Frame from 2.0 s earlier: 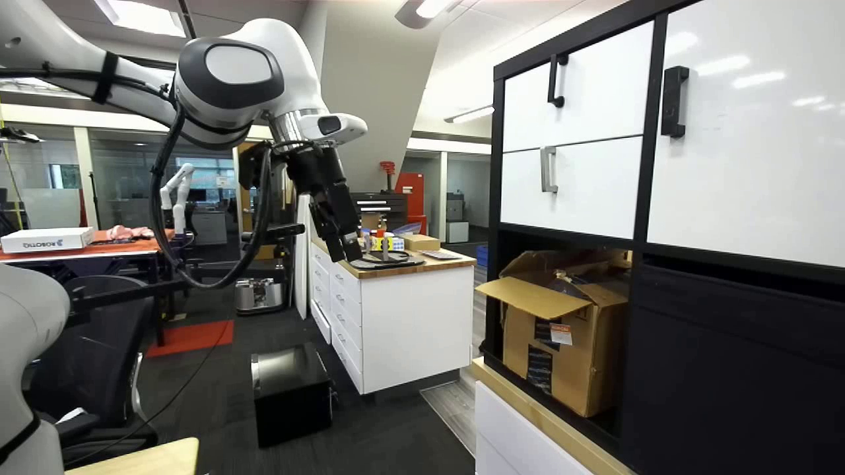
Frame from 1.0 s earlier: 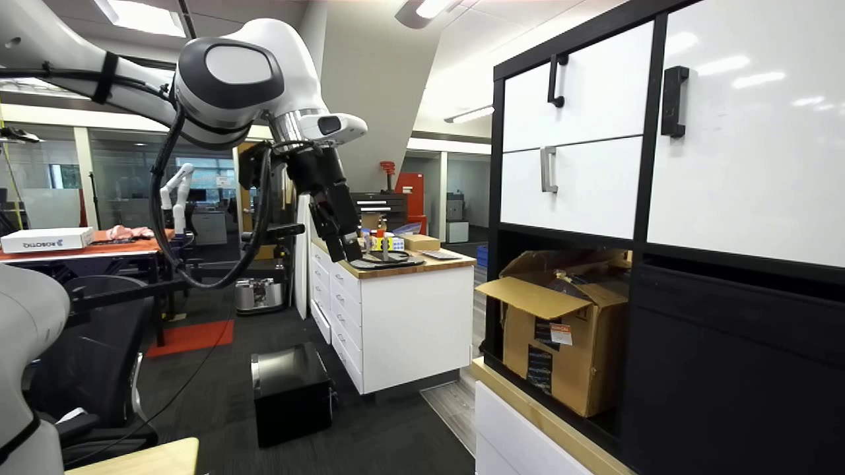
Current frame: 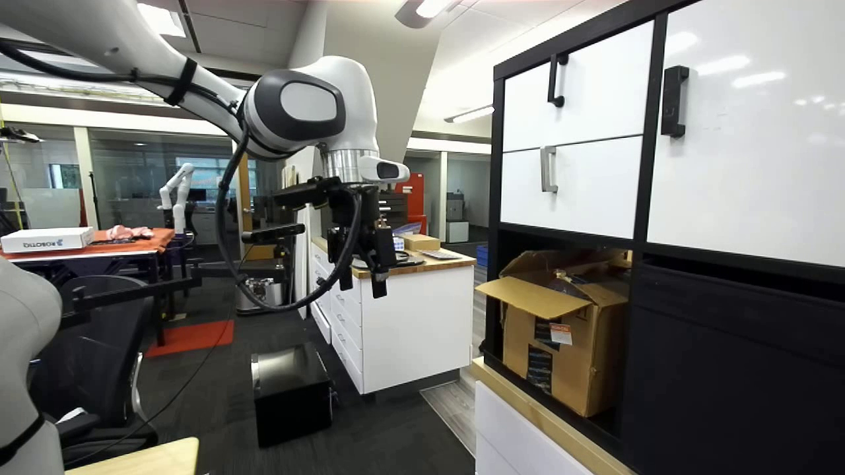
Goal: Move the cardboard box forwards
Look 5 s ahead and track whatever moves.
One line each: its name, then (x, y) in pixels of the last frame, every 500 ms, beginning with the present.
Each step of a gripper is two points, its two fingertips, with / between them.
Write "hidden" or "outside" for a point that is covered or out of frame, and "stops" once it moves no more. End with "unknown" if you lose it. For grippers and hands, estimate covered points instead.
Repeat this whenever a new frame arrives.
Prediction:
gripper: (380, 296)/(349, 289) (395, 294)/(359, 289) (428, 276)/(386, 278) (457, 275)/(414, 281) (478, 275)/(435, 283) (481, 275)/(438, 283) (482, 275)/(440, 283) (496, 271)/(455, 284) (514, 274)/(475, 292) (526, 269)/(489, 292) (534, 275)/(500, 300)

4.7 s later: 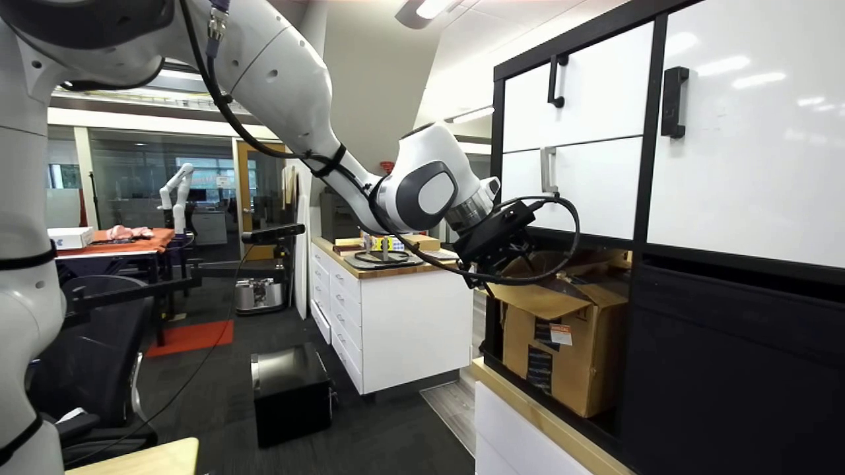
cardboard box: (566, 330) (566, 330) (567, 331) (568, 332) (569, 332) (569, 332) (567, 333) (565, 334) (559, 336) (554, 339) (548, 342)
gripper: (529, 270)/(493, 294) (537, 279)/(504, 303) (544, 284)/(513, 308) (543, 292)/(525, 307) (543, 293)/(535, 300) (540, 295)/(534, 300) (536, 296)/(531, 302) (532, 296)/(526, 303) (521, 299)/(515, 305) (509, 303)/(503, 309) (499, 306)/(492, 312)

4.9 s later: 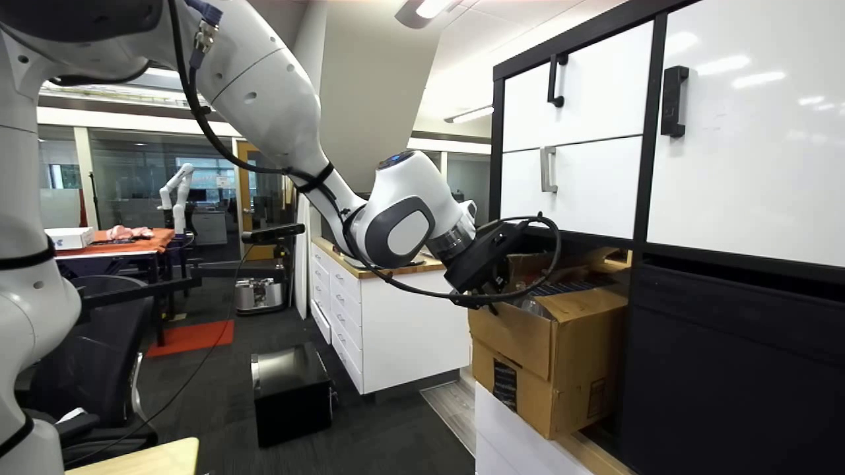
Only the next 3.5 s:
gripper: (501, 305)/(495, 311) (491, 309)/(484, 315) (483, 313)/(475, 319) (487, 304)/(468, 319) (495, 290)/(460, 318) (498, 291)/(456, 312) (494, 291)/(445, 299) (489, 293)/(441, 293)

